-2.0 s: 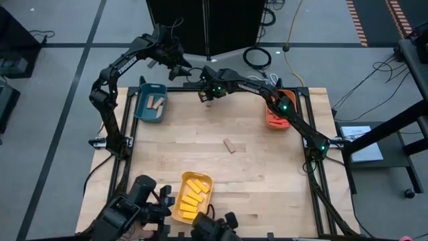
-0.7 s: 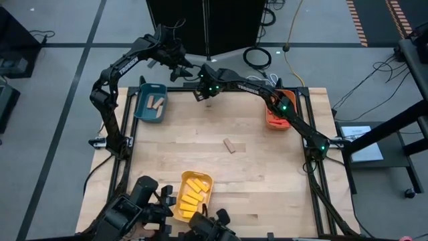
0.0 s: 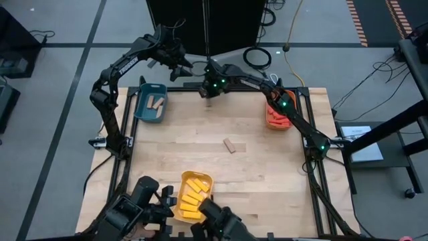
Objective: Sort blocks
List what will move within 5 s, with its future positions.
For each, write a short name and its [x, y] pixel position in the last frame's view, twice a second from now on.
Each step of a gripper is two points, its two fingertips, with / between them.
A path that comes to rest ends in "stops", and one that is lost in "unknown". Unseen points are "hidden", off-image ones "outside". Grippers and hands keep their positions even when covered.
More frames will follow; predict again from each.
plain wooden block: [208, 102] [208, 102] [208, 102] [214, 104] [224, 106] [233, 109] [238, 110] [238, 110] [237, 113] [233, 114] [220, 107]
robot's left gripper: [192, 68]/[192, 76] [192, 68]/[192, 76] [192, 68]/[192, 76] [192, 69]/[191, 77] [192, 69]/[192, 77] [192, 70]/[192, 78] [196, 72]/[195, 81] [195, 73]/[194, 81] [194, 77]/[194, 85] [187, 87]/[182, 92] [168, 112]/[161, 117]
robot's right gripper: [206, 97]/[206, 97] [207, 98]/[207, 98] [205, 98]/[205, 98] [216, 103]/[216, 103] [235, 108]/[235, 108] [233, 105]/[233, 105] [232, 102]/[232, 101] [234, 107]/[240, 102] [239, 112]/[243, 109] [238, 109]/[238, 108] [221, 111]/[221, 111]

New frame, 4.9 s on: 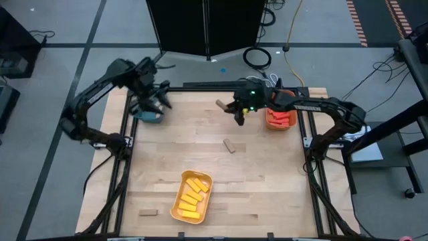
plain wooden block: [222, 105] [212, 109] [213, 94] [207, 94] [202, 93] [201, 93] [199, 92] [199, 94] [189, 89] [172, 94] [154, 109]
robot's left gripper: [172, 107]/[165, 112] [184, 110]/[178, 115] [195, 93]/[194, 98] [200, 93]/[199, 98] [203, 93]/[202, 106] [200, 84]/[202, 95] [200, 83]/[202, 95] [203, 92]/[204, 99] [198, 89]/[199, 93] [158, 87]/[161, 88] [151, 93]/[155, 95]
robot's right gripper: [225, 110]/[225, 109] [214, 115]/[214, 114] [215, 99]/[215, 98] [210, 99]/[210, 98] [203, 98]/[203, 97] [201, 99]/[202, 98] [201, 98]/[201, 97] [201, 100]/[201, 99] [201, 100]/[202, 94] [208, 109]/[210, 100] [211, 139]/[212, 130]

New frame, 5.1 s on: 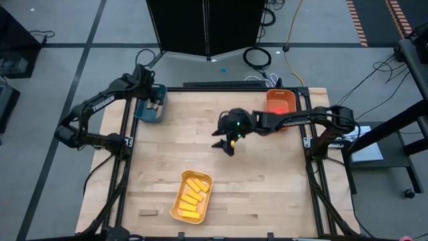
plain wooden block: [148, 212] [148, 212] [148, 212] [148, 212] [148, 212] [148, 212] hidden [158, 165] [157, 129] [153, 108] [150, 110]
robot's left gripper: [150, 94]/[156, 96] [152, 95]/[162, 100] [169, 129]/[170, 138] [160, 179]/[159, 191] [154, 204]/[152, 217] [153, 208]/[152, 221] [151, 207]/[151, 214] [159, 191]/[159, 195] [154, 125]/[157, 127] [152, 96]/[155, 97] [151, 100]/[156, 102]
robot's right gripper: [212, 145]/[212, 136] [216, 169]/[218, 159] [217, 192]/[217, 181] [217, 194]/[216, 182] [217, 193]/[216, 181] [218, 192]/[217, 180] [219, 190]/[218, 178] [221, 187]/[221, 176] [224, 187]/[225, 175] [225, 186]/[225, 175] [230, 184]/[229, 173]

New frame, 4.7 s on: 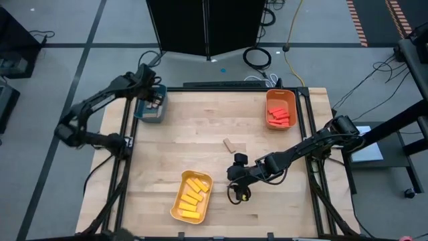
plain wooden block: [229, 145] [229, 145] [229, 145] [229, 145] [229, 146] [228, 145] [226, 139] [183, 111] [153, 103] [150, 103] [149, 101]
robot's left gripper: [150, 95]/[153, 96] [150, 97]/[157, 101] [192, 106]/[195, 115] [227, 133]/[225, 141] [231, 140]/[228, 147] [227, 143]/[225, 149] [224, 138]/[223, 141] [178, 98]/[179, 101] [146, 99]/[149, 100] [148, 101]/[154, 103] [161, 113]/[169, 118]
robot's right gripper: [227, 186]/[227, 174] [232, 180]/[232, 169] [243, 169]/[244, 157] [245, 166]/[247, 155] [247, 171]/[248, 160] [247, 168]/[248, 156] [247, 167]/[248, 155] [249, 167]/[249, 155] [247, 168]/[246, 156] stops

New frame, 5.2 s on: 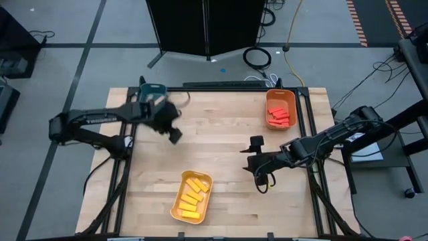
yellow bin of yellow blocks: [192, 197] [192, 197] [191, 197] [192, 199] [192, 199] [200, 202] [202, 202] [204, 203] stops
robot's left gripper: [174, 129]/[180, 134] [177, 155]/[184, 163] [184, 157]/[188, 165] [181, 180]/[182, 181] [176, 198]/[176, 199] [187, 209]/[187, 210] [185, 191]/[185, 192] [191, 191]/[191, 192] [190, 167]/[191, 168] [187, 154]/[187, 155] [172, 143]/[172, 145]
robot's right gripper: [243, 167]/[242, 155] [237, 172]/[235, 160] [221, 206]/[219, 203] [202, 223]/[202, 223] [194, 222]/[194, 222] [197, 224]/[197, 224] [197, 224]/[197, 224] [201, 224]/[201, 224] [221, 197]/[221, 197] [244, 159]/[244, 159] [261, 146]/[261, 146]

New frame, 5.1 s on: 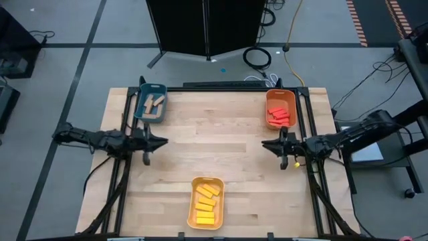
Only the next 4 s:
robot's left gripper: [169, 141]/[169, 143] [166, 137]/[166, 138] [166, 133]/[166, 134] stops

